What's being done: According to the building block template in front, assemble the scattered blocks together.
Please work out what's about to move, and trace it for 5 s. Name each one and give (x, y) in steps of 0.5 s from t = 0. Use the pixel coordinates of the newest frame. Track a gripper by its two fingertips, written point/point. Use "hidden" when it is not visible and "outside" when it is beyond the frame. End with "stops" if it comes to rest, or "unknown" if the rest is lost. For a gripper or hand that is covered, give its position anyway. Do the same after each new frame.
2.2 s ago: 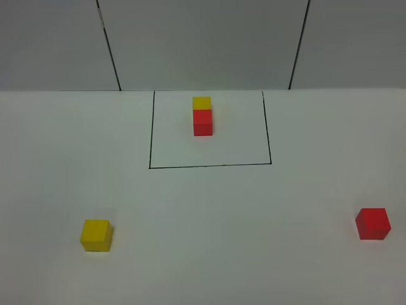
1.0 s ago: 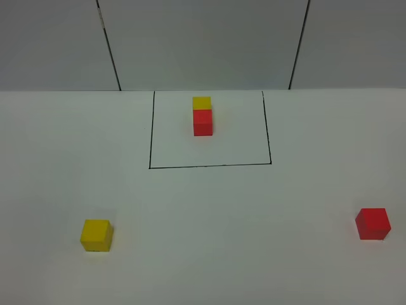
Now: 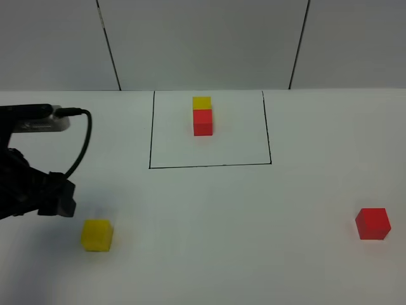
yellow cube: (97, 235) (97, 235) (97, 235) (97, 235) (97, 233) (100, 224) (133, 173) (176, 182) (192, 190) (202, 190) (201, 191)
left gripper: (67, 214)/(18, 213) (105, 226)/(55, 223) (108, 232)/(60, 230) (112, 244)/(66, 242) (109, 248)/(72, 244) (106, 241)/(82, 234) (126, 201)/(122, 180) (165, 204)/(168, 181) (182, 209)/(185, 186) (192, 209)/(194, 185) (195, 207)/(196, 180)

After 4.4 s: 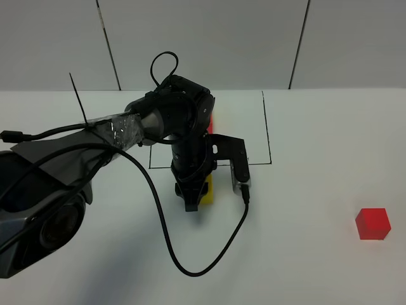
left gripper: (192, 209)/(193, 186) (195, 208)/(195, 181) (198, 206)/(197, 175) (202, 205)/(199, 169) (166, 165)/(144, 139) (110, 129)/(72, 114) (41, 106)/(1, 106) (23, 117)/(0, 117) outside outside outside

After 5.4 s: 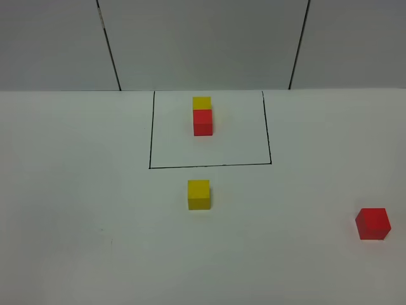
right gripper: outside outside outside outside outside outside outside (383, 236)/(405, 253) (376, 234)/(404, 247) (363, 230)/(399, 236) (350, 226)/(395, 225)

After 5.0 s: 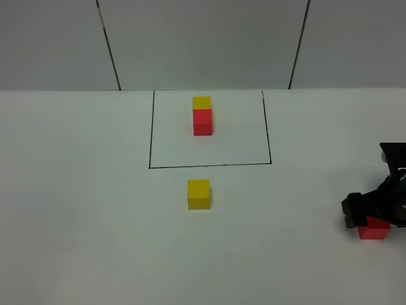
red cube: (373, 224) (362, 211) (318, 186) (250, 183) (236, 194) (231, 194) (227, 193) (222, 194) stops
right gripper: (350, 226)/(395, 225) (342, 214)/(375, 212) (316, 190)/(323, 204) (252, 183)/(252, 206) (236, 191)/(237, 214) (233, 192)/(234, 215) (229, 192)/(230, 215) (226, 193)/(227, 215) (227, 193)/(228, 216) (225, 189)/(225, 212) (218, 174)/(215, 199)

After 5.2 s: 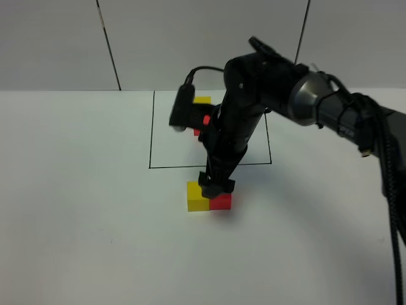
right gripper: (216, 170)/(211, 195) (265, 118)/(283, 125) (313, 129)/(327, 145) (312, 162)/(327, 176) (284, 169)/(292, 185) (240, 172)/(240, 199) (218, 179)/(218, 213) (210, 185)/(216, 211) (201, 190)/(219, 194) (196, 194)/(223, 181) (199, 192)/(227, 188)

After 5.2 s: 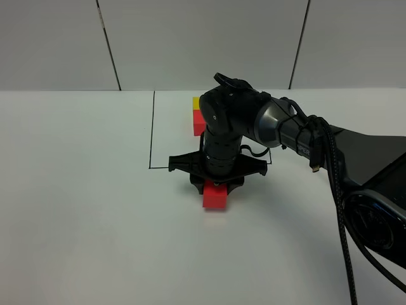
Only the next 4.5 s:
red cube: (215, 194) (215, 201) stops
right gripper: (201, 192)/(229, 192) (201, 200)/(229, 200) (201, 202)/(228, 201) (215, 178)/(253, 174) (231, 152)/(280, 145) (276, 107)/(334, 100) (346, 61)/(404, 57) (381, 55)/(405, 51) outside outside

